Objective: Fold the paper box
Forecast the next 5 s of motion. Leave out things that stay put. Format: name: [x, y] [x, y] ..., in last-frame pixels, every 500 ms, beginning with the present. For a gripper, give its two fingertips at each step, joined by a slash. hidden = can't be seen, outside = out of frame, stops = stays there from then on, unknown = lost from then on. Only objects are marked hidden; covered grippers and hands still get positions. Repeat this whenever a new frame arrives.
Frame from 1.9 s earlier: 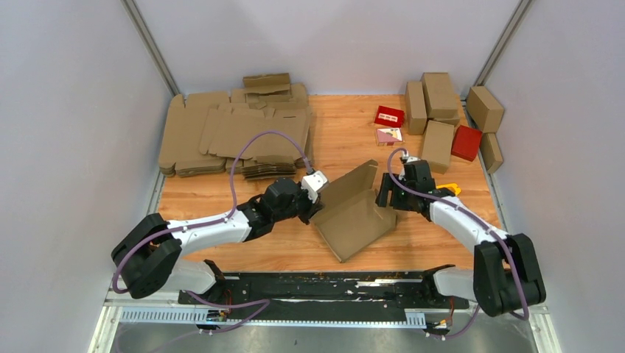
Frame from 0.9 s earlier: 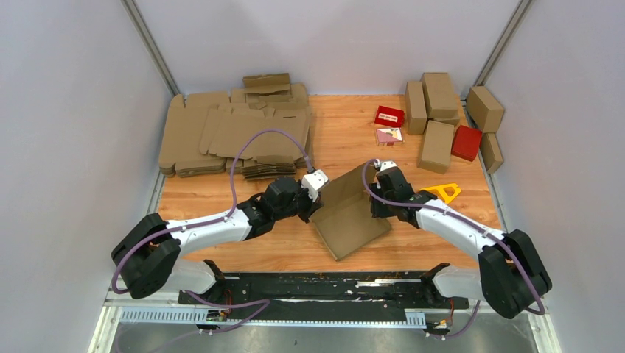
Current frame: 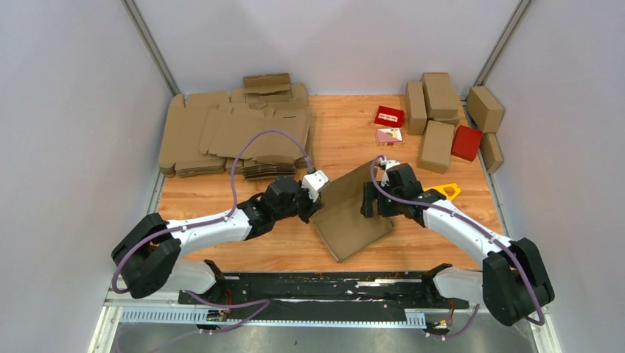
robot's right gripper: [362, 211]/[385, 208] [371, 209]/[384, 210] [375, 206]/[382, 208] [380, 206]/[383, 207] [379, 202]/[393, 204] [386, 195]/[405, 203] [383, 197]/[394, 206] [379, 205]/[388, 212] [376, 208]/[385, 213] [378, 209]/[384, 213] [373, 214]/[382, 217]

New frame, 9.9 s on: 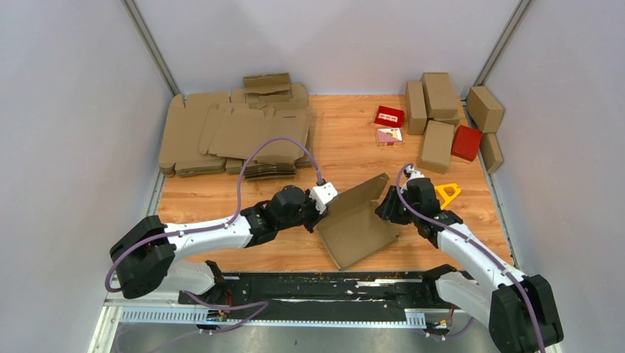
brown cardboard box: [355, 221] [355, 221] [355, 221] [355, 221] [354, 222] [353, 221] [352, 219] [349, 217] [347, 211] stops
robot's left gripper: [329, 213]/[329, 213] [329, 213]/[329, 213] [329, 213]/[329, 213] [329, 213]/[329, 213] [330, 214]/[330, 214] [333, 216]/[333, 216] [332, 214]/[332, 214] [325, 205]/[325, 206] stops
robot's right gripper: [376, 210]/[385, 212] [386, 210]/[394, 213] [385, 213]/[396, 219] [378, 214]/[386, 218] [376, 217]/[383, 220] [374, 219]/[382, 221] [379, 221]/[383, 222] [379, 219]/[381, 219] [374, 223]/[386, 222] [377, 222]/[389, 220] [369, 216]/[394, 213]

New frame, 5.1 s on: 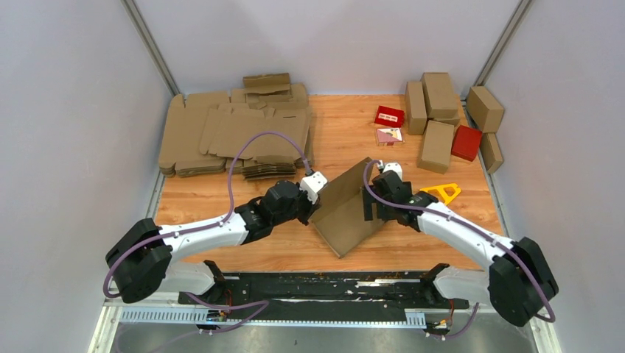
brown cardboard box: [348, 208] [344, 208] [319, 215] [317, 216] [317, 216] [318, 216] [319, 216] [322, 209] [327, 198] [332, 189] [333, 190]
robot's left gripper: [321, 204]/[321, 204] [315, 198]/[321, 205] [290, 196]/[305, 205] [277, 207]/[293, 213] [271, 209]/[288, 216] [270, 205]/[287, 212] [270, 205]/[288, 212] [269, 205]/[287, 211] [258, 191]/[285, 196] [261, 201]/[286, 203] [282, 206]/[298, 209]
robot's right gripper: [369, 212]/[397, 209] [366, 206]/[389, 204] [359, 222]/[376, 219] [353, 229]/[373, 224] [346, 206]/[368, 195] [336, 214]/[353, 199] [340, 212]/[350, 202] [351, 202]/[352, 202] [362, 205]/[363, 205] [364, 209]/[365, 209] [360, 210]/[368, 211]

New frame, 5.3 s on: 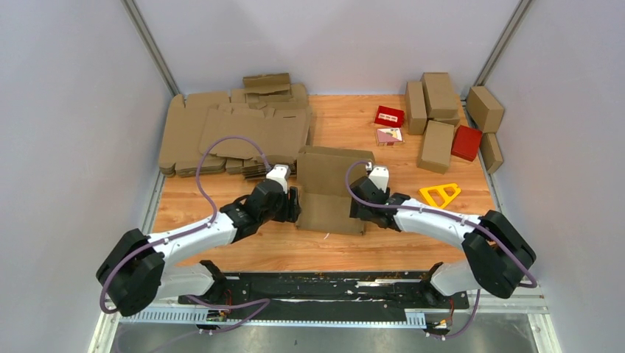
robot's left gripper: [285, 207]/[300, 209] [292, 203]/[304, 205] [286, 204]/[301, 208] [270, 194]/[294, 198] [273, 175]/[296, 178] [280, 161]/[301, 167] [291, 164]/[302, 167] [298, 168]/[299, 168] [293, 169]/[298, 170] [294, 167]/[295, 167] [297, 167]/[297, 167]
robot's right gripper: [356, 210]/[373, 211] [366, 218]/[367, 218] [357, 218]/[373, 217] [353, 202]/[380, 199] [367, 172]/[394, 170] [360, 164]/[385, 161] [363, 166]/[377, 163] [361, 167]/[365, 167] [361, 167]/[364, 167] stops

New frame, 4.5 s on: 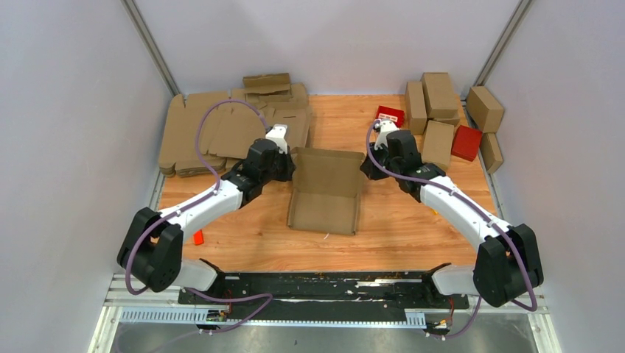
brown cardboard box: [325, 191] [332, 189] [335, 194] [334, 202] [332, 200] [327, 192] [325, 190] [326, 186] [327, 184] [331, 196] [337, 208]
robot's left gripper: [295, 167]/[295, 167] [298, 168]/[298, 168] [301, 176]/[301, 176] [299, 184]/[299, 184] [297, 182]/[298, 182] [284, 169]/[303, 173] [287, 155]/[298, 158] [290, 163]/[297, 165] [294, 165]/[294, 165] [295, 178]/[295, 178] [306, 195]/[306, 195]
robot's right gripper: [362, 167]/[363, 167] [364, 162]/[365, 161] [366, 168]/[367, 168] [367, 178]/[368, 178] [367, 179]/[368, 179] [365, 174]/[366, 174] [360, 170]/[361, 169] [358, 164]/[359, 163] [358, 160]/[359, 159] [359, 165]/[360, 165] [369, 181]/[370, 181]

